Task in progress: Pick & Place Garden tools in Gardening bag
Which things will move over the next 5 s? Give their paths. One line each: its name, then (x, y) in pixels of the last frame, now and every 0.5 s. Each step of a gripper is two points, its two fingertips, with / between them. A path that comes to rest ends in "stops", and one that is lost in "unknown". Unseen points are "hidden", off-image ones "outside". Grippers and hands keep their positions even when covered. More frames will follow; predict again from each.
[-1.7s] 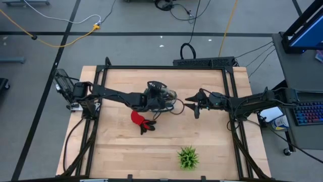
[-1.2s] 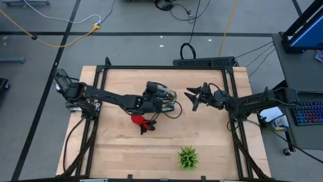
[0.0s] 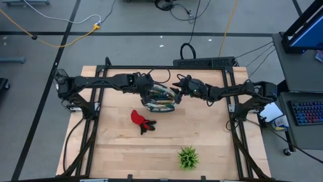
robot's left gripper: (147, 87)/(148, 91) (144, 85)/(146, 90) (144, 84)/(145, 88) (144, 84)/(145, 88) (144, 84)/(144, 84) (147, 88)/(147, 88) (147, 89)/(147, 90) (147, 89)/(147, 94) (141, 106)/(141, 112) (139, 115)/(138, 121) (140, 117)/(139, 123)
robot's right gripper: (170, 87)/(172, 84) (169, 92)/(171, 89) (168, 91)/(170, 87) (168, 93)/(170, 89) (168, 94)/(169, 90) (168, 94)/(169, 90) (168, 94)/(169, 90) (169, 95)/(170, 91) (167, 91)/(168, 88) (166, 95)/(167, 90) (165, 100)/(166, 91)

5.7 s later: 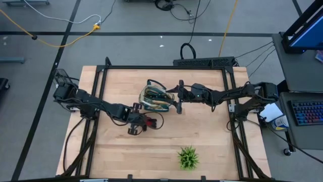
red and black gardening glove: (145, 122) (153, 125) (153, 113) (155, 101) (161, 96) (161, 96) (161, 95) (160, 92) (160, 93) (158, 98) (157, 99)
robot's left gripper: (142, 120)/(142, 120) (149, 125)/(149, 126) (149, 114)/(149, 115) (152, 100)/(152, 101) (156, 96)/(156, 96) (155, 99)/(155, 100) (156, 96)/(156, 96) (154, 92)/(154, 92) (154, 92)/(154, 93) (151, 101)/(151, 101) (147, 101)/(147, 102)
robot's right gripper: (165, 100)/(166, 92) (165, 101)/(166, 93) (168, 109)/(167, 100) (168, 111)/(167, 103) (168, 109)/(167, 105) (167, 107)/(167, 107) (167, 107)/(167, 107) (167, 106)/(166, 102) (168, 103)/(168, 99) (167, 101)/(167, 100) (167, 105)/(167, 105)

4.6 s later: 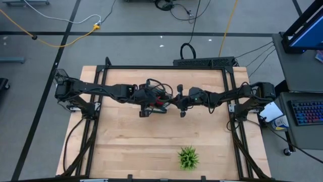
robot's left gripper: (151, 103)/(151, 103) (147, 100)/(147, 101) (149, 103)/(149, 103) (154, 95)/(153, 100) (161, 95)/(160, 100) (159, 101)/(159, 101) (158, 95)/(158, 96) (151, 95)/(151, 97) (159, 99)/(159, 100) (159, 99)/(159, 100) (159, 96)/(158, 99)

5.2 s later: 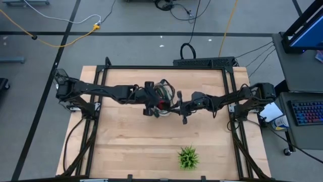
robot's left gripper: (159, 96)/(158, 101) (152, 96)/(153, 101) (144, 90)/(145, 95) (135, 84)/(136, 90) (119, 80)/(121, 86) (115, 85)/(117, 90) (115, 89)/(117, 94) (121, 95)/(122, 100) (125, 97)/(126, 102) stops
robot's right gripper: (167, 109)/(167, 109) (168, 113)/(167, 109) (174, 100)/(174, 97) (187, 96)/(187, 96) (196, 97)/(196, 97) (198, 97)/(198, 97) (199, 98)/(199, 98) (202, 100)/(202, 100) (202, 102)/(202, 102) (202, 104)/(202, 104) (200, 107)/(200, 107)

